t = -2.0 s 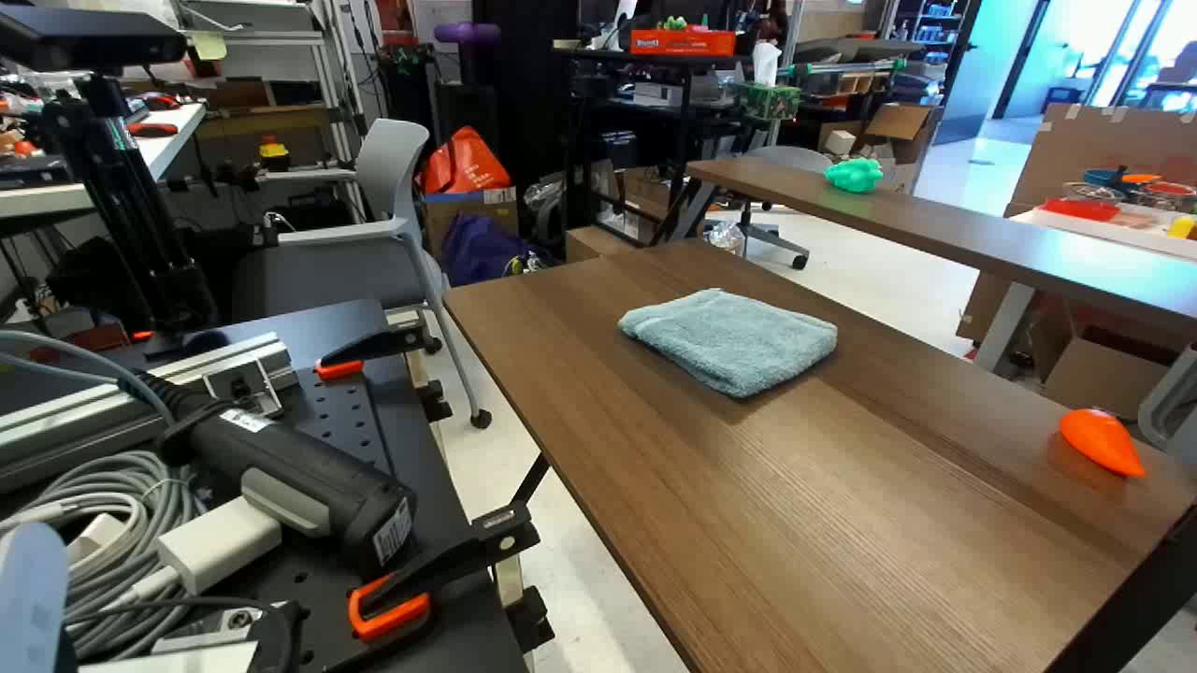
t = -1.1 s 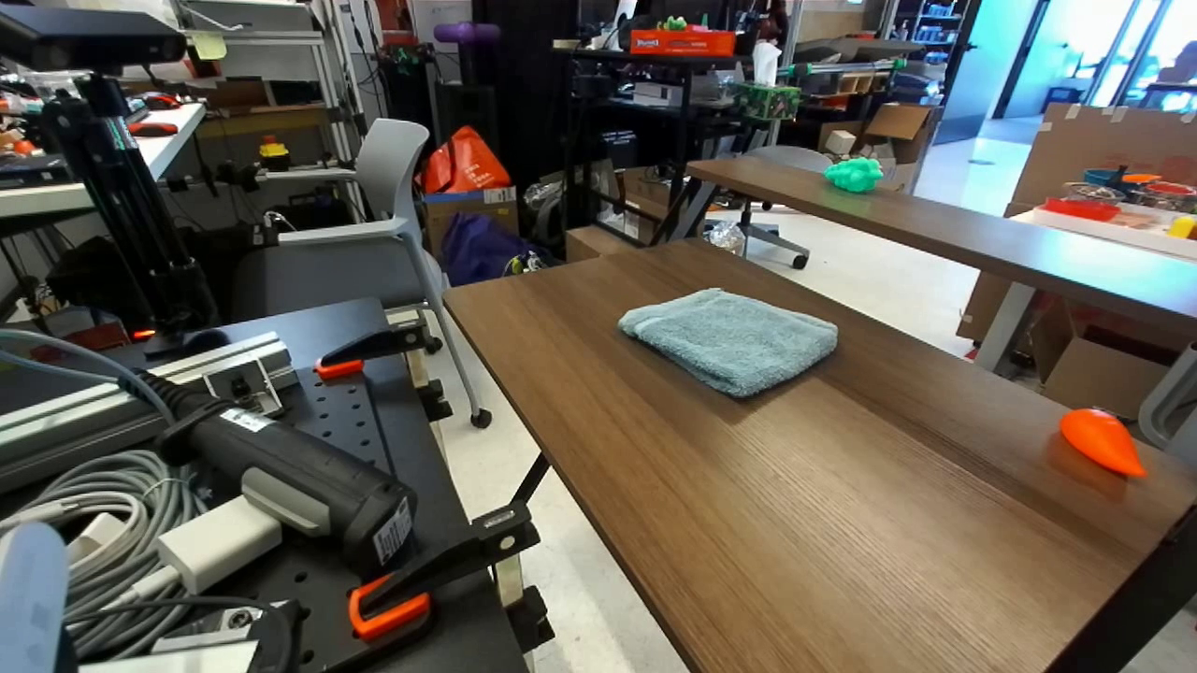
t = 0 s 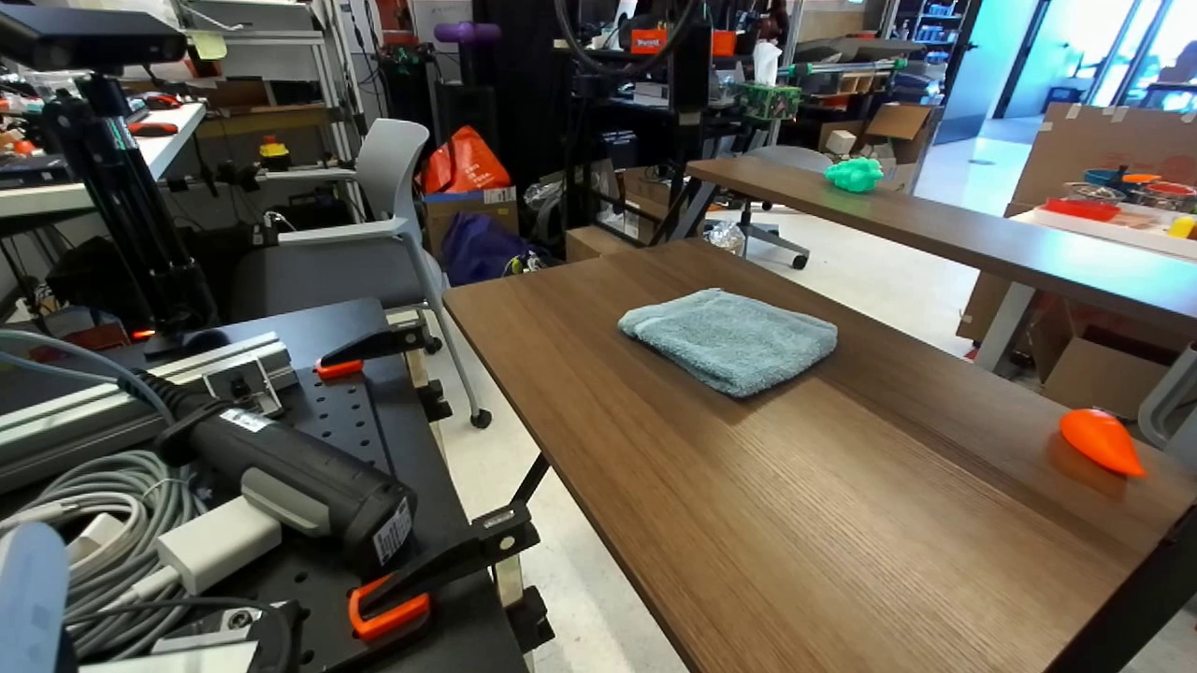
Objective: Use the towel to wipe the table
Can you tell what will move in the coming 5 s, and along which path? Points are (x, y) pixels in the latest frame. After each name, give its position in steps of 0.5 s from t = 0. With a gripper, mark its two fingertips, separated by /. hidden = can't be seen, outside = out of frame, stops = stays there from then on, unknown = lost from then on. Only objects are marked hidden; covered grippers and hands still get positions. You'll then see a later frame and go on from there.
light blue folded towel: (729, 340) (729, 340) (729, 340) (729, 340) (729, 340) (729, 340) (729, 340) (742, 343) (761, 347) (735, 333) (665, 308)
gripper: (689, 145)/(685, 106) (750, 287)/(767, 248) (749, 327)/(776, 293) (772, 314)/(800, 283) (727, 297)/(753, 270) (682, 313)/(714, 290) (675, 321)/(710, 298) (672, 340)/(711, 320) (699, 365)/(747, 350) (684, 347)/(726, 339) (609, 312)/(642, 304)

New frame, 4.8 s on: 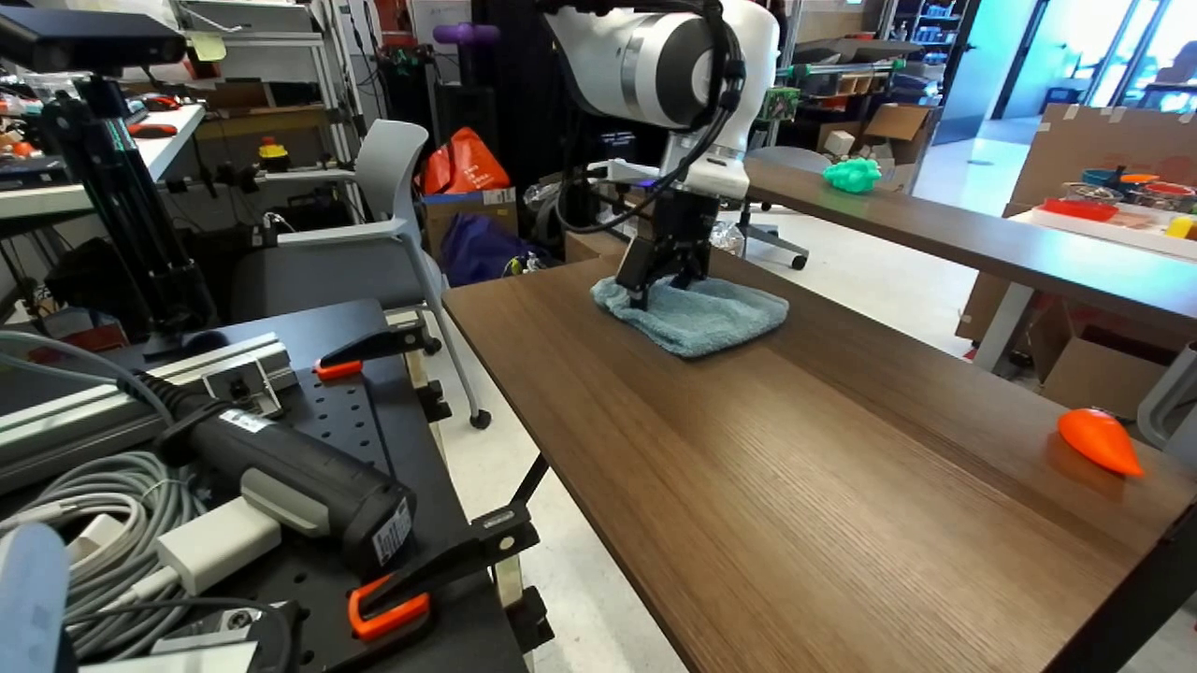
light blue folded towel: (690, 312) (634, 304) (656, 325) (675, 343) (638, 327) (601, 311) (582, 300) (613, 302) (643, 304) (702, 303) (732, 302)
gripper: (638, 322)/(674, 314) (583, 311)/(610, 304) (567, 329)/(588, 321) (626, 345)/(661, 339) (627, 345)/(656, 338) (587, 331)/(603, 321) (529, 325)/(543, 307) (530, 323)/(546, 306) (583, 328)/(608, 308) (661, 329)/(699, 308) (652, 307)/(688, 286)

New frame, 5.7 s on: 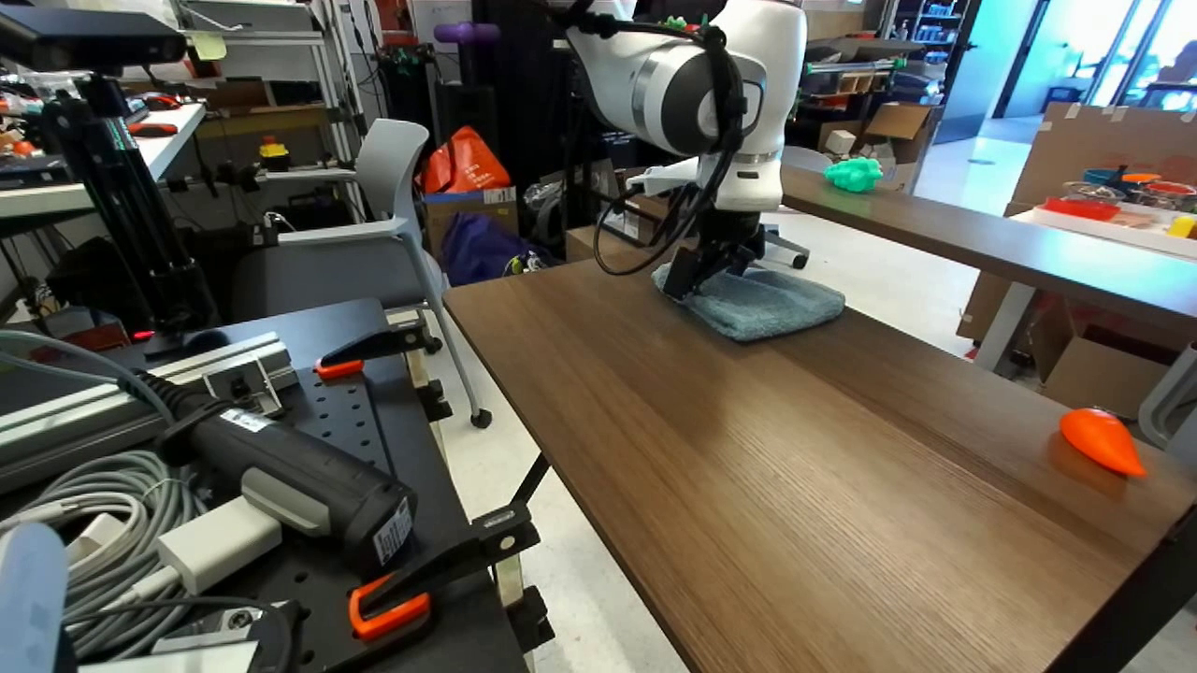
light blue folded towel: (748, 299) (802, 334) (856, 369) (916, 410) (906, 431) (859, 421) (857, 421) (879, 423) (877, 424) (869, 408) (838, 407)
gripper: (691, 318)/(731, 296) (687, 320)/(728, 299) (721, 338)/(766, 317) (836, 408)/(879, 375) (840, 441)/(855, 401) (799, 439)/(793, 403) (808, 432)/(802, 397) (844, 411)/(846, 373) (835, 446)/(853, 406) (843, 449)/(859, 412) (807, 432)/(799, 395)

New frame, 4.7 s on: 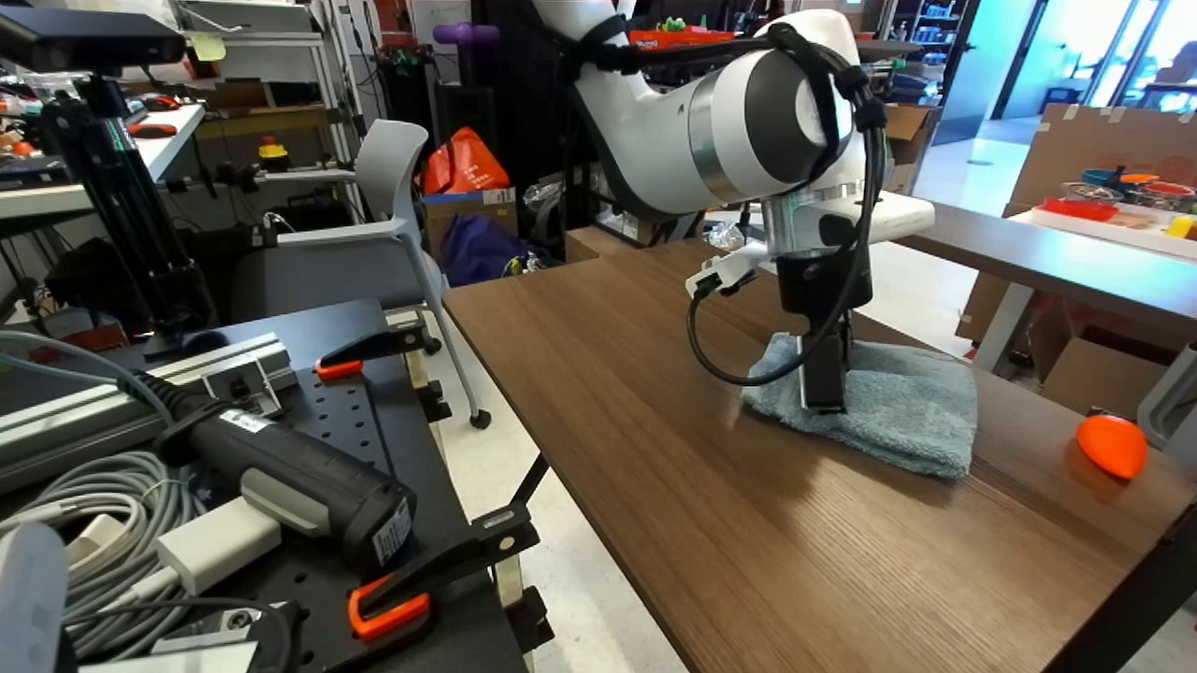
light blue folded towel: (866, 402) (824, 409) (812, 440) (802, 473) (783, 492) (711, 426) (675, 382) (701, 358) (769, 357) (793, 355) (780, 346)
gripper: (838, 441)/(844, 404) (805, 438)/(789, 403) (859, 524)/(815, 464) (888, 608)/(819, 509) (774, 540)/(725, 477) (687, 443)/(657, 413) (669, 411)/(640, 389) (675, 385)/(672, 360) (741, 389)/(757, 361) (763, 390)/(780, 361) (756, 379)/(759, 352)

